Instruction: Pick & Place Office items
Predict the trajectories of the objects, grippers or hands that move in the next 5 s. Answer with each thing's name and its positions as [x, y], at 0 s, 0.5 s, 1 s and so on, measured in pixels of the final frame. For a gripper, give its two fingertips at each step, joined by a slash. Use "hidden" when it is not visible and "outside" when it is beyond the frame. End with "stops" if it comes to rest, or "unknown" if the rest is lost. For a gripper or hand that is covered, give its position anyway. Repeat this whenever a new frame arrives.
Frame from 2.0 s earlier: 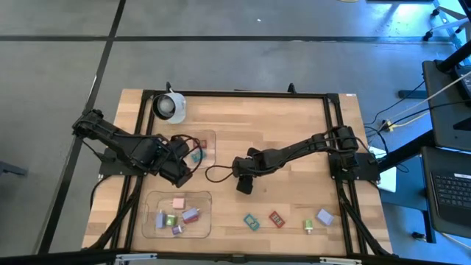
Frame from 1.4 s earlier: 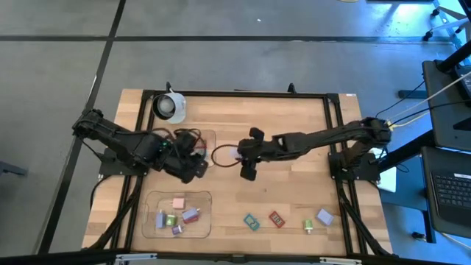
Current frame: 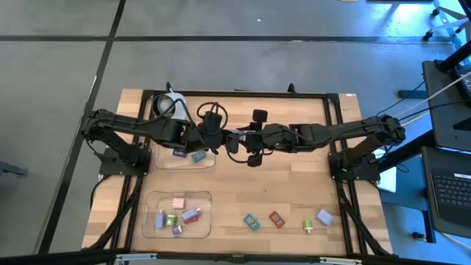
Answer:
white cassette-shaped item: [237, 135] [237, 135] [235, 134] [247, 123] [216, 144] hidden hidden hidden [183, 166] hidden [183, 166]
robot's left gripper: [232, 132]/[239, 134] [235, 134]/[238, 135] [234, 132]/[237, 133] [243, 123]/[246, 125] [216, 142]/[218, 144] [193, 152]/[196, 153] [190, 155]/[193, 156] [188, 155]/[194, 157] [210, 138]/[217, 142] [227, 166]/[232, 172] [228, 182]/[233, 191]
robot's right gripper: [236, 138]/[237, 129] [236, 138]/[237, 129] [250, 140]/[251, 123] [276, 129]/[279, 112] [290, 131]/[294, 117] [287, 137]/[290, 124] [284, 142]/[286, 129] [287, 150]/[288, 137] [290, 161]/[293, 149] [276, 189]/[280, 179] [273, 218]/[273, 205]

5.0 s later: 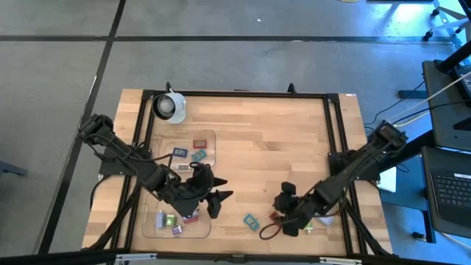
red cassette-shaped item: [277, 219] [277, 219] [277, 219] [277, 219] [276, 215] [271, 198] [260, 168] [254, 152] [252, 147] [254, 145] [255, 137]
robot's left gripper: [228, 182]/[233, 191] [228, 182]/[233, 193] [228, 182]/[233, 193] [228, 182]/[234, 192] [228, 182]/[234, 192] [230, 178]/[235, 188] [237, 154]/[243, 166] [252, 142]/[255, 156] [253, 140]/[255, 151] [254, 142]/[255, 146] [256, 136]/[257, 140]
robot's right gripper: [273, 218]/[273, 205] [276, 227]/[275, 211] [273, 224]/[274, 208] [274, 221]/[275, 210] [275, 218]/[275, 216] [267, 206]/[268, 203] [258, 168]/[259, 165] [250, 153]/[249, 150] [248, 148]/[247, 145] [248, 148]/[247, 145] [250, 153]/[248, 142]

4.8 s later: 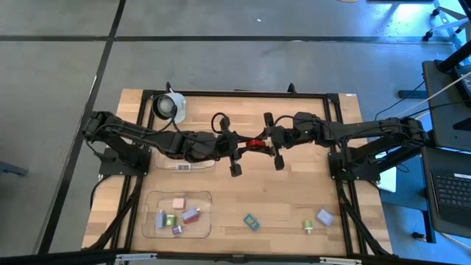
red cassette-shaped item: [255, 144] [254, 127] hidden hidden hidden hidden hidden [193, 162] [193, 163] [193, 163] hidden
robot's left gripper: [256, 141]/[256, 145] [252, 124]/[254, 127] [257, 138]/[258, 140] [212, 150]/[215, 152] [193, 143]/[196, 144] [190, 143]/[193, 144] [190, 143]/[194, 145] [190, 143]/[196, 145] [207, 137]/[214, 141] [217, 138]/[222, 144] [217, 150]/[221, 158]
robot's right gripper: [248, 149]/[247, 143] [263, 153]/[260, 137] [282, 138]/[286, 122] [286, 139]/[293, 126] [284, 140]/[291, 128] [281, 143]/[288, 131] [279, 144]/[286, 132] [279, 144]/[285, 131] [278, 146]/[285, 135] [276, 166]/[285, 157] [285, 209]/[292, 196]

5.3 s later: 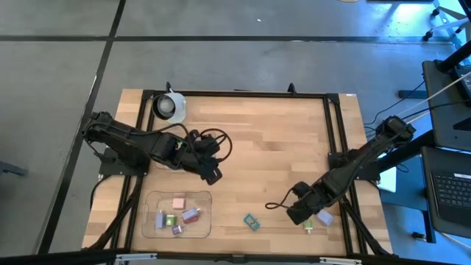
green charger plug: [308, 225] hidden hidden hidden [273, 178] [269, 170] [265, 161] [263, 157] [263, 156] [261, 151] [258, 144]
robot's left gripper: [216, 150]/[221, 158] [216, 151]/[221, 159] [216, 149]/[221, 156] [216, 147]/[221, 155] [230, 145]/[234, 155] [255, 150]/[256, 167] [262, 147]/[263, 165] [262, 151]/[263, 163] [262, 151]/[263, 162] [262, 148]/[262, 159] [254, 132]/[258, 142]
robot's right gripper: [297, 219]/[309, 211] [304, 226]/[318, 224] [303, 227]/[313, 225] [293, 226]/[299, 224] [270, 177]/[273, 174] [257, 165]/[256, 160] [259, 166]/[256, 161] [260, 167]/[257, 161] [260, 166]/[256, 160] [263, 168]/[254, 157] [277, 174]/[271, 163]

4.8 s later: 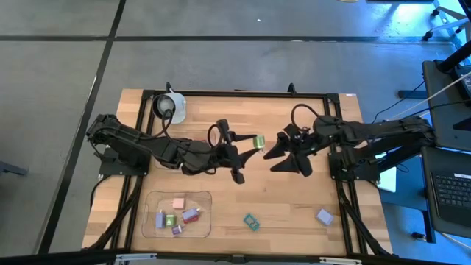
green charger plug: [259, 143] [255, 146] [245, 180] hidden hidden hidden hidden hidden hidden hidden [175, 214]
robot's left gripper: [257, 137]/[260, 148] [252, 140]/[257, 151] [247, 174]/[250, 184] [202, 198]/[206, 206] [178, 207]/[180, 216] [177, 211]/[179, 220] [178, 210]/[181, 219] [171, 205]/[174, 216] [179, 196]/[186, 206] [204, 191]/[209, 201] [225, 188]/[227, 201]
robot's right gripper: [269, 170]/[263, 159] [292, 193]/[288, 181] [304, 202]/[310, 192] [311, 212]/[321, 201] [325, 215]/[336, 202] [328, 214]/[339, 201] [329, 213]/[342, 201] [329, 216]/[341, 204] [327, 220]/[338, 207] [322, 225]/[329, 211] [320, 226]/[324, 216]

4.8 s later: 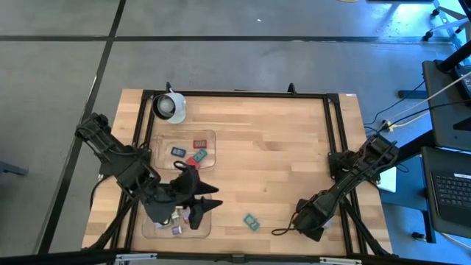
lavender charger block: [325, 218] hidden [283, 205] [252, 174] [244, 149] [241, 142] [238, 136] [236, 130] [236, 130] [236, 130] [237, 134]
robot's left gripper: [218, 191]/[222, 202] [228, 189]/[230, 203] [229, 191]/[229, 207] [231, 183]/[231, 200] [226, 151]/[233, 170] [229, 127]/[240, 144] [231, 121]/[242, 136] [232, 124]/[240, 134] stops
robot's right gripper: [320, 228]/[325, 214] [319, 227]/[323, 217] [279, 211]/[285, 203] [246, 177]/[252, 167] [238, 151]/[244, 142] [234, 134]/[239, 123] [231, 137]/[236, 125] [231, 136]/[236, 123] [231, 136]/[237, 123] [230, 138]/[236, 124] [233, 142]/[241, 124]

